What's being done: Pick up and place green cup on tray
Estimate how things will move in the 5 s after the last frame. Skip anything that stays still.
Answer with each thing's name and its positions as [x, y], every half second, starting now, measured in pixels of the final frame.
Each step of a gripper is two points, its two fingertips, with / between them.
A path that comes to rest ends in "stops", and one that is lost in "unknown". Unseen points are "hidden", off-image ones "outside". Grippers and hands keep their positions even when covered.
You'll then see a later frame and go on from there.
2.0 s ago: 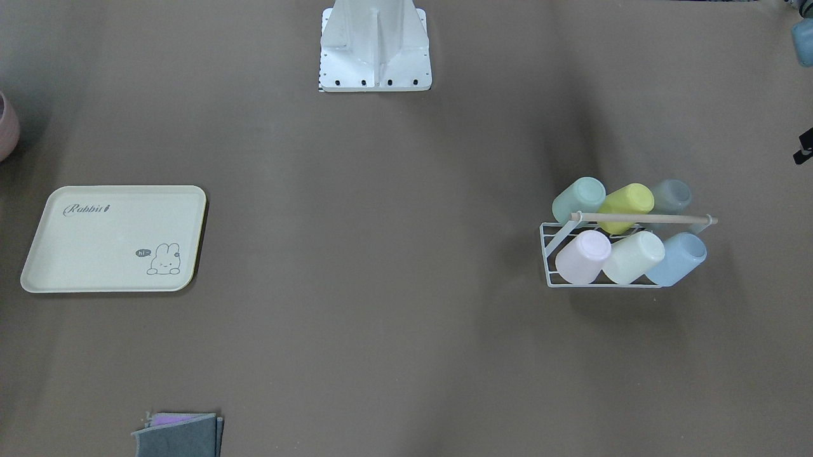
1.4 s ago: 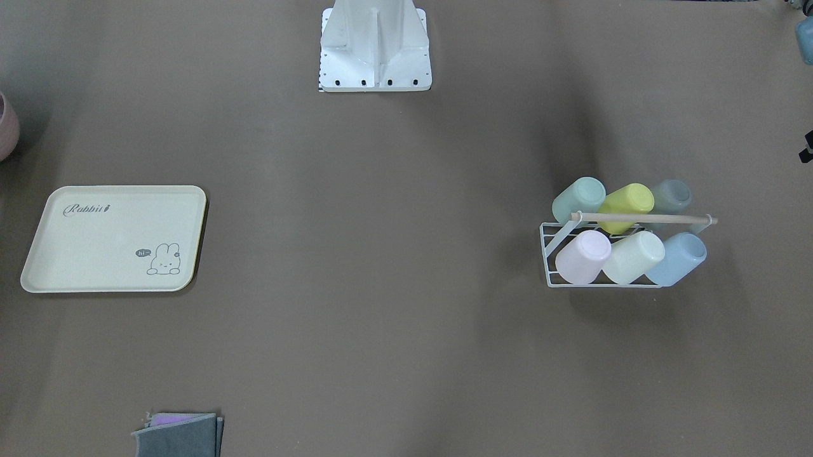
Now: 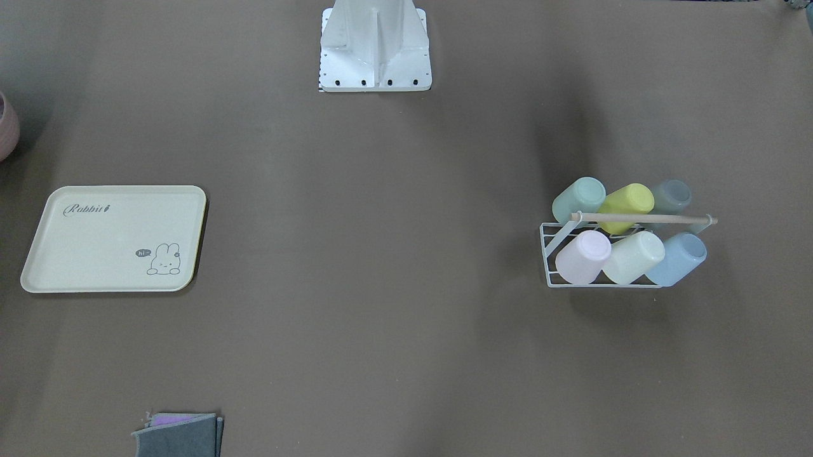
robot's left gripper: outside outside outside outside outside/[784, 111] [737, 127]/[681, 110] [653, 119]/[610, 97] [616, 113]/[590, 91] [594, 138]/[586, 114] [579, 147]/[585, 123] [575, 164]/[585, 140]
robot's right gripper: outside outside outside outside outside [32, 240]/outside [58, 228]/[16, 228] [55, 227]/[12, 228] [57, 229]/[21, 230] [58, 231]/[28, 231] [52, 232]/[42, 232]

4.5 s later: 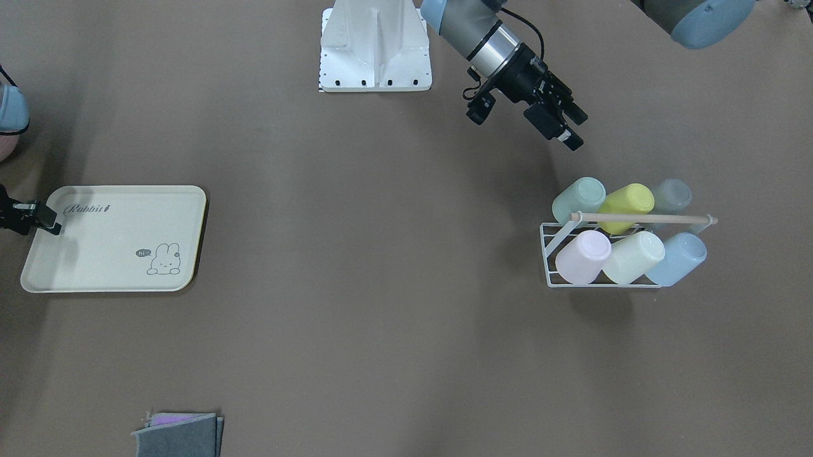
white tray with rabbit print: [114, 239] [116, 238] [118, 238] [140, 240] [183, 246] [226, 252] [269, 240] [312, 227] [354, 214] [359, 232] [359, 252]
robot's left gripper: [580, 146]/[584, 122] [575, 162]/[585, 139] [570, 171]/[582, 148] [554, 186]/[573, 159] [551, 199]/[576, 172] [557, 212]/[583, 185] [575, 219]/[596, 193] [586, 225]/[606, 198] [593, 227]/[609, 205] [589, 226]/[604, 205] [592, 206]/[608, 185]
robot's right gripper: [58, 231]/[27, 231] [53, 232]/[41, 232] [47, 231]/[45, 231] [45, 233]/[43, 233] [80, 236]/[79, 236] [157, 242]/[155, 242] [207, 234]/[205, 234] [255, 217]/[253, 217] [279, 209]/[277, 209] [279, 224]/[277, 224] [281, 256]/[280, 257]

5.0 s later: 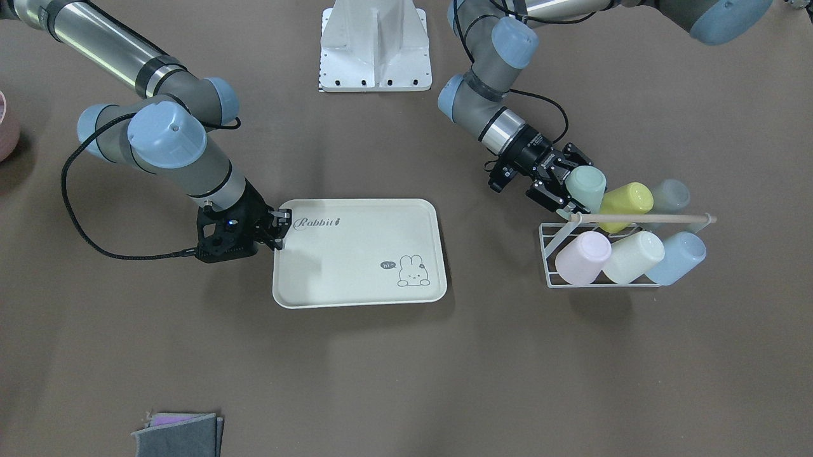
green cup: [583, 189] [563, 184] [543, 178] [522, 173] [479, 209] [434, 248] [404, 269] [395, 268] [391, 274] [388, 274] [385, 271]
white tray with rabbit print: [360, 253] [367, 260] [374, 267] [381, 274] stops
robot's left gripper: [593, 205]/[609, 183] [600, 180]/[612, 157] [587, 168]/[586, 153] [549, 179]/[528, 176] [484, 222]/[451, 222] [443, 270]/[405, 271] [423, 281]/[385, 286] [411, 278]/[376, 286] [411, 284]/[376, 293] [408, 286]/[375, 296] [403, 280]/[370, 290]
robot's right gripper: [282, 257]/[280, 258] [295, 270]/[294, 270] [306, 266]/[297, 268] [293, 268]/[253, 275] [235, 275]/[187, 283] [158, 254]/[111, 260] [119, 228]/[72, 234] [52, 210]/[1, 216] outside outside outside

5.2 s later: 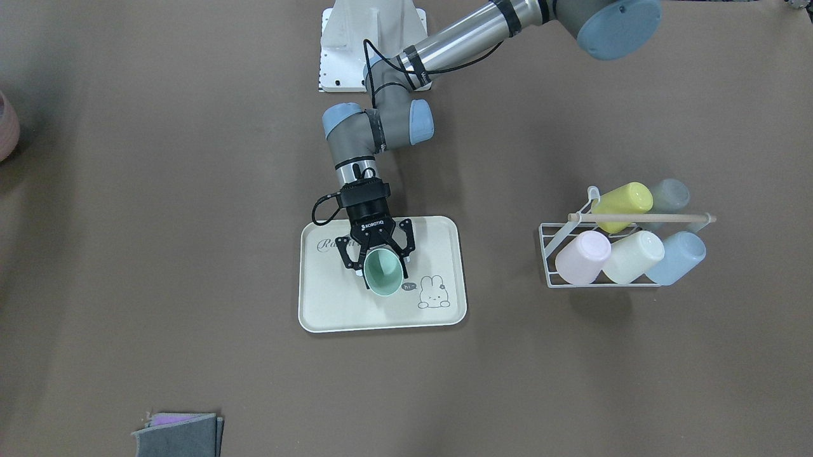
green cup: [384, 270] [382, 261] [380, 251] stops
robot's left gripper: [402, 279]/[369, 288] [400, 271]/[364, 280] [399, 262]/[357, 271] [407, 255]/[361, 264] [405, 250]/[357, 257] [421, 260]/[368, 265] [482, 296]/[423, 289] [622, 321]/[561, 308] [796, 275]/[737, 265] outside/[811, 188] outside

